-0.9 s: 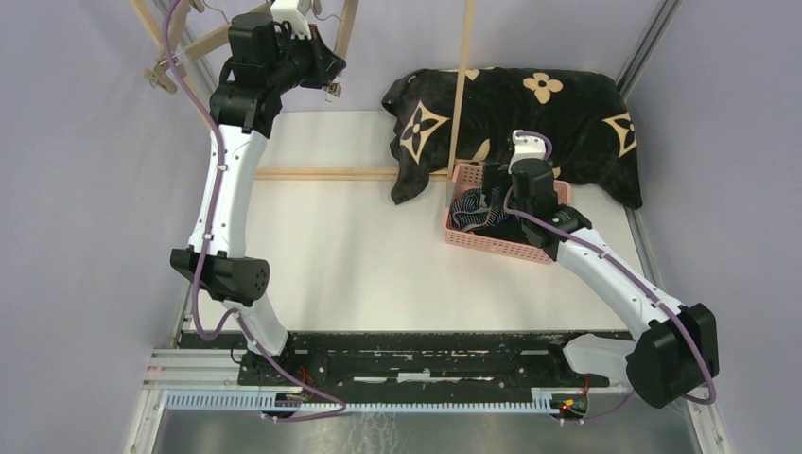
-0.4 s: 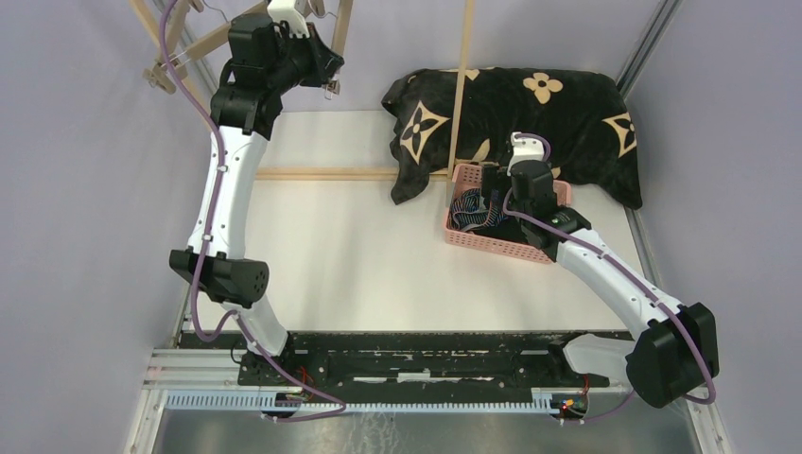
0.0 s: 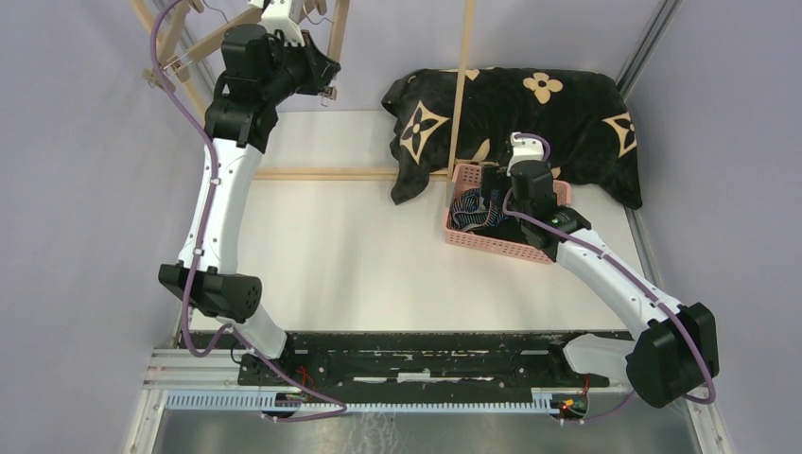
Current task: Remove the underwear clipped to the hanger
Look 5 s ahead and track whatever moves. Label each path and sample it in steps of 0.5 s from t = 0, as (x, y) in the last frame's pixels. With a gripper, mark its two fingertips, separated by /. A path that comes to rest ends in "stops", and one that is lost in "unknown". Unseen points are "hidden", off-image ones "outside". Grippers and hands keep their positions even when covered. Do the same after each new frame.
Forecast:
wooden clip hanger: (337, 33) (331, 18) (336, 20) (338, 26) (331, 20) (322, 26) (314, 22) (319, 22) (328, 21) (335, 28) (347, 36)
robot's left gripper: (336, 65)/(337, 65) (333, 45)/(333, 45) (337, 47)/(337, 48) (339, 59)/(339, 59) (332, 44)/(332, 44) (324, 56)/(325, 56) (316, 48)/(317, 48) (322, 50)/(322, 50) (331, 53)/(335, 53) (326, 62)/(344, 61) (312, 66)/(341, 68)
robot's right gripper: (484, 190)/(521, 188) (483, 190)/(520, 188) (486, 188)/(524, 186) (485, 189)/(523, 187) (483, 191)/(520, 187) (483, 190)/(520, 187) (479, 193)/(516, 189) (475, 196)/(511, 191) (472, 198)/(508, 192) stops

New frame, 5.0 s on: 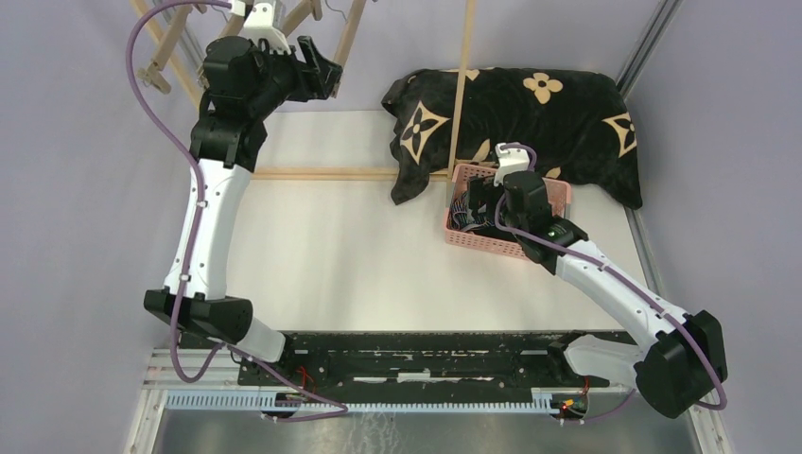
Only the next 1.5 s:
robot's left gripper: (312, 66)/(341, 68) (299, 69)/(331, 70) (265, 55)/(304, 57) (199, 152)/(238, 140)
robot's right gripper: (467, 199)/(503, 192) (470, 197)/(507, 189) (475, 194)/(513, 188) (533, 181)/(576, 190)

